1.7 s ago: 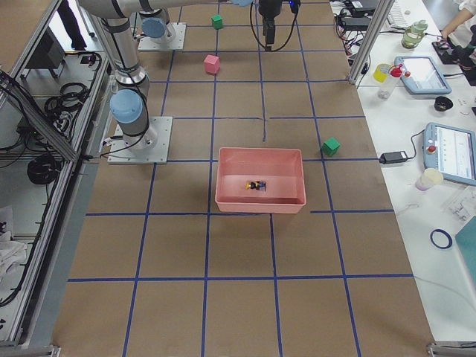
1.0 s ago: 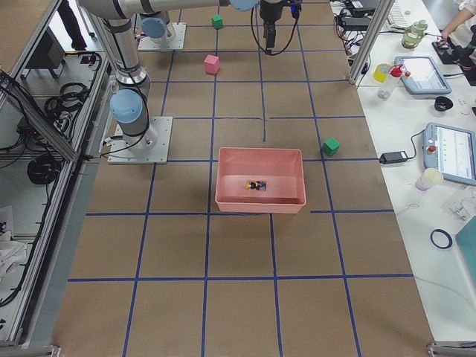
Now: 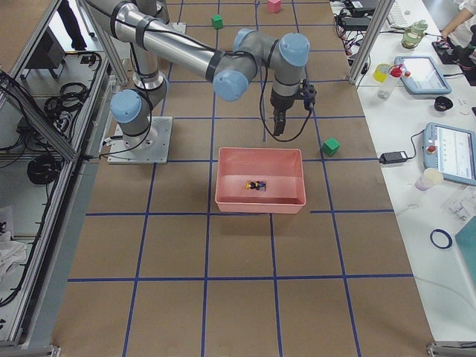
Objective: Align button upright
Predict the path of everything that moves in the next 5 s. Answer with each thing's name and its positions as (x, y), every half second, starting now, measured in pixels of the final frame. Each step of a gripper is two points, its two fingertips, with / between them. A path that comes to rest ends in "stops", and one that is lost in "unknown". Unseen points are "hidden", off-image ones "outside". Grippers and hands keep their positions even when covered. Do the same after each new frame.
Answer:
robot's right gripper: (277, 117)/(277, 137) (271, 153)/(270, 172) (267, 161)/(265, 180) (266, 162)/(265, 181) (269, 167)/(267, 186) (268, 169)/(267, 188) (267, 170)/(266, 188) (264, 169)/(263, 188) (265, 170)/(265, 189) (265, 172)/(265, 189) (265, 177)/(265, 184)

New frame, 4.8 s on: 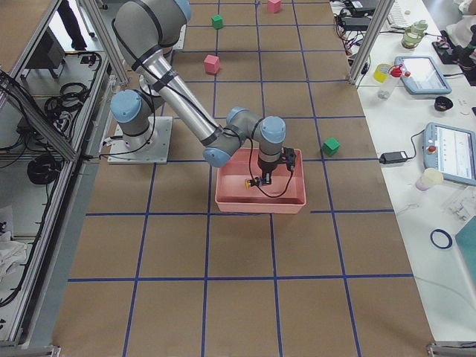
yellow-capped push button: (254, 182) (258, 179) (262, 176) (267, 156) (272, 121) (274, 94) (267, 86) (259, 78) (255, 75) stops
robot's right gripper: (265, 177)/(265, 185) (266, 177)/(266, 184) (270, 175)/(271, 182) (284, 153)/(284, 159) (290, 110)/(291, 115) (279, 75)/(278, 80) (269, 66)/(268, 71) (267, 70)/(266, 75) (264, 73)/(263, 78) stops

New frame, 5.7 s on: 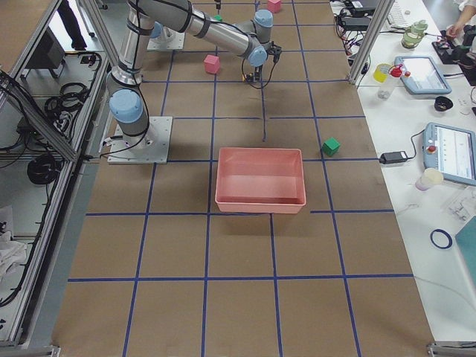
robot's left gripper: (223, 1)/(220, 10) (222, 18)/(219, 28) (222, 28)/(219, 37) (228, 39)/(225, 47) (234, 47)/(231, 55) (237, 56)/(235, 65) (239, 64)/(236, 73) (243, 67)/(241, 77) (247, 71)/(245, 82) (246, 76)/(245, 83) (245, 77)/(245, 82)
robot's right gripper: (259, 75)/(258, 80) (259, 72)/(257, 80) (267, 61)/(265, 74) (272, 53)/(271, 68) (270, 37)/(268, 52) (270, 41)/(270, 56) stops

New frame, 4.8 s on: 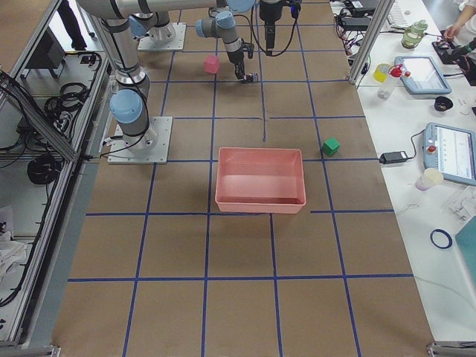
yellow-capped push button: (251, 78) (244, 75) (237, 72) (238, 73) (239, 74) (240, 74) (240, 76) stops
robot's left gripper: (246, 78)/(245, 82) (240, 76)/(241, 81) (232, 72)/(235, 75) (233, 71)/(238, 74) (234, 74)/(240, 76) (236, 74)/(243, 76) (237, 75)/(244, 77) (238, 75)/(245, 77) (237, 73)/(249, 76) (247, 60)/(263, 62) (267, 34)/(279, 35)

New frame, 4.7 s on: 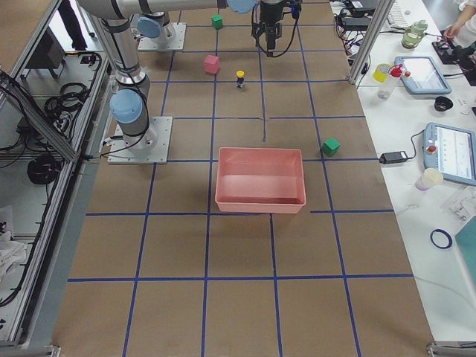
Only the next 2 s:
robot's left gripper: (257, 49)/(272, 50) (270, 22)/(279, 25) outside outside outside

